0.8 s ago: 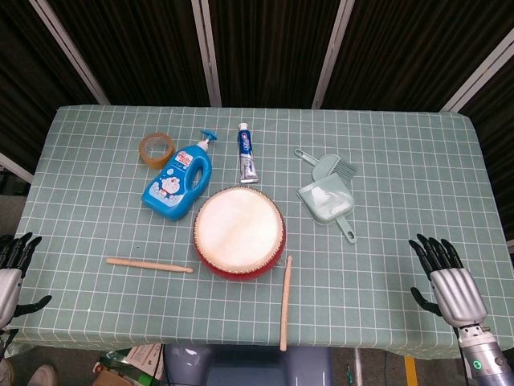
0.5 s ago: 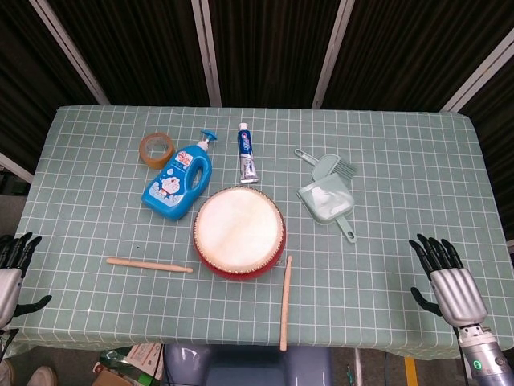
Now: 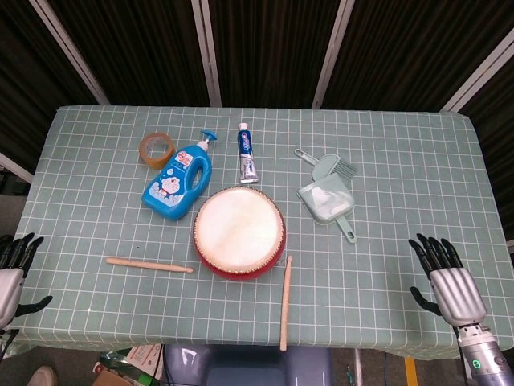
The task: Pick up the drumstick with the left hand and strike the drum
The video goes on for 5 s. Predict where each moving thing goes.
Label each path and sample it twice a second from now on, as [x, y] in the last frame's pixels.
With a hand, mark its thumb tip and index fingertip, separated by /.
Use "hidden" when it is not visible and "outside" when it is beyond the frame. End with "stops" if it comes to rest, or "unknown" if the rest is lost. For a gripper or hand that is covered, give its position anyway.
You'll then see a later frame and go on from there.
wooden drumstick: [149, 265] [149, 265] [149, 265] [149, 265] [149, 265] [149, 265] [149, 265] [149, 266] [147, 253] [153, 251] [182, 224]
left robot hand: [51, 298]/[42, 239] [66, 285]/[63, 228] [112, 268]/[114, 252] [132, 272]/[135, 256] [133, 271]/[136, 258] [129, 269]/[132, 258] [128, 268]/[131, 259] [127, 267]/[130, 258] [123, 254]/[124, 246] [127, 250]/[128, 242] [155, 222]/[156, 213]

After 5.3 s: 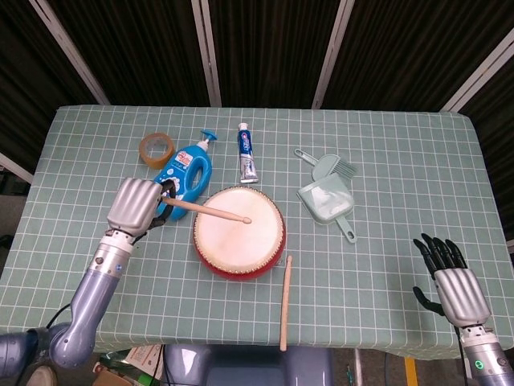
wooden drumstick: [199, 208] [214, 199] [225, 197] [225, 205] [214, 204] [219, 171] [169, 212] [181, 191] [170, 223] [165, 255] [156, 266]
left robot hand: [171, 205]/[173, 196] [189, 195]/[190, 186] [197, 190]/[199, 181] [198, 197]/[201, 188] [186, 197]/[188, 188] [184, 164]/[186, 154] [145, 210]/[147, 201] [153, 188]/[156, 179] [145, 219]/[147, 211] [144, 253]/[146, 244] [135, 265]/[137, 257]

